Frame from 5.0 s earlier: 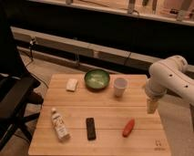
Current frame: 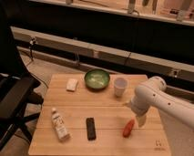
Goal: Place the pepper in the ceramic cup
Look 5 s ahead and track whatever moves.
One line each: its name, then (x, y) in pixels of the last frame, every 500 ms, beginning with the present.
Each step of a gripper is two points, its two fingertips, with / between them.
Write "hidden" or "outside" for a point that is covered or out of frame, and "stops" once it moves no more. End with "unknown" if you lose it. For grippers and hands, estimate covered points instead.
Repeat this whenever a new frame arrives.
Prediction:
robot's right gripper: (139, 125)/(125, 106) (139, 126)/(124, 108) (139, 129)/(125, 110) (140, 132)/(126, 113) (139, 132)/(126, 114) (139, 134)/(125, 115) (139, 135)/(125, 116) stops

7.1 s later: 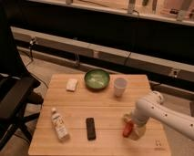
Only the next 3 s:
red pepper: (129, 128) (128, 126) (127, 123) (126, 121) (125, 119) (124, 117) (124, 115)
robot's right gripper: (140, 134)/(125, 116) (134, 131)/(121, 113) (134, 131)/(122, 114) (130, 127)/(126, 121) (127, 125)/(126, 124) (127, 116)/(126, 115) (126, 111)/(125, 109)

